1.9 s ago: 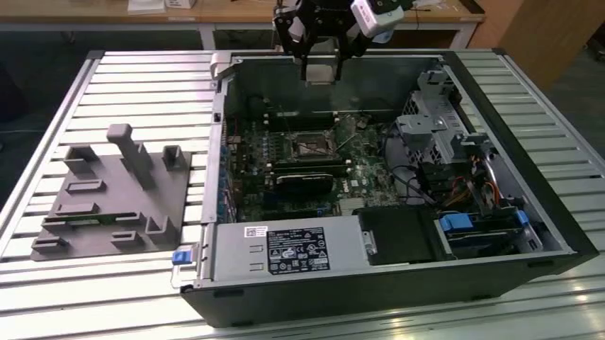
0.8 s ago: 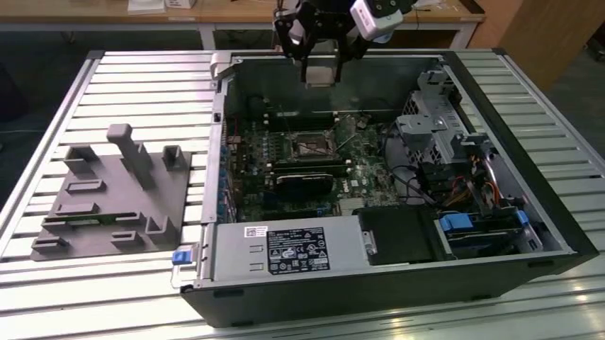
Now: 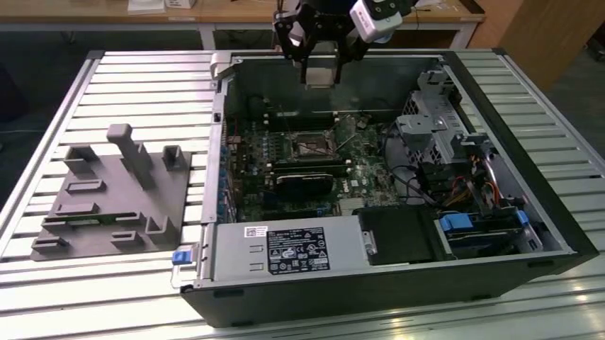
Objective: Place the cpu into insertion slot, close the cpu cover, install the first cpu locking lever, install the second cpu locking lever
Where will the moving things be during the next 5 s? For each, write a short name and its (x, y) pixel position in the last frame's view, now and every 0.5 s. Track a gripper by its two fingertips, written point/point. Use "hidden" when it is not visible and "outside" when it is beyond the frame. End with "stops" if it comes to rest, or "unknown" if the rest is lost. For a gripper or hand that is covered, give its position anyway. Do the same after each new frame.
silver square CPU: (320, 77) (319, 79) (319, 80) (319, 83) (318, 87) (318, 89) (317, 92) (317, 95) (317, 98) stops
gripper: (333, 90)/(305, 91) (333, 91)/(305, 91) (333, 92)/(305, 92) (332, 94)/(305, 94) (332, 98)/(305, 98) (331, 101)/(305, 101) (331, 103)/(304, 104) (330, 106)/(304, 106) (330, 109)/(304, 109) stops

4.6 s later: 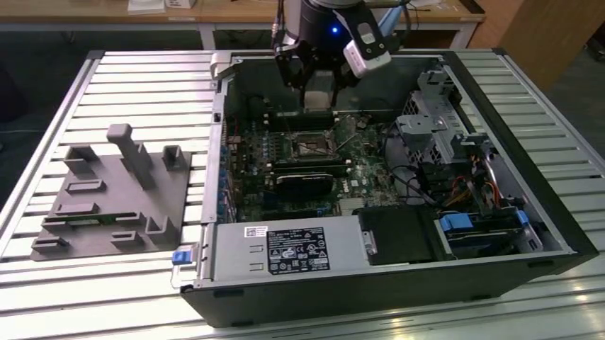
silver square CPU: (317, 101) (317, 103) (316, 106) (316, 109) (315, 111) (315, 113) (315, 116) (315, 117) (315, 120) stops
gripper: (329, 111)/(304, 112) (329, 113)/(304, 114) (329, 115)/(304, 116) (328, 118)/(303, 118) (328, 120)/(303, 120) (328, 122)/(303, 123) (327, 124)/(303, 125) (327, 126)/(303, 127) (327, 129)/(303, 130) stops

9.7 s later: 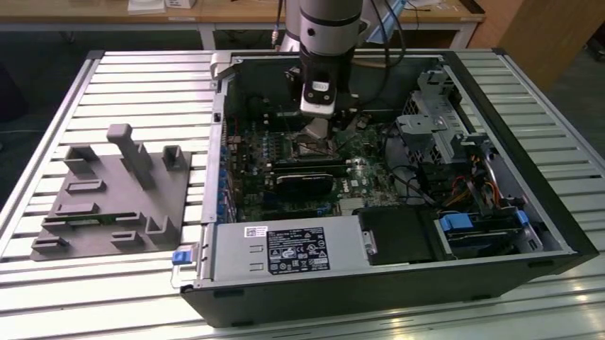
gripper: (330, 142)/(311, 130) (330, 144)/(312, 130) (330, 145)/(314, 131) (330, 146)/(315, 131) (329, 147)/(316, 131) (329, 149)/(318, 132) (328, 150)/(319, 133) (326, 152)/(318, 134) stops

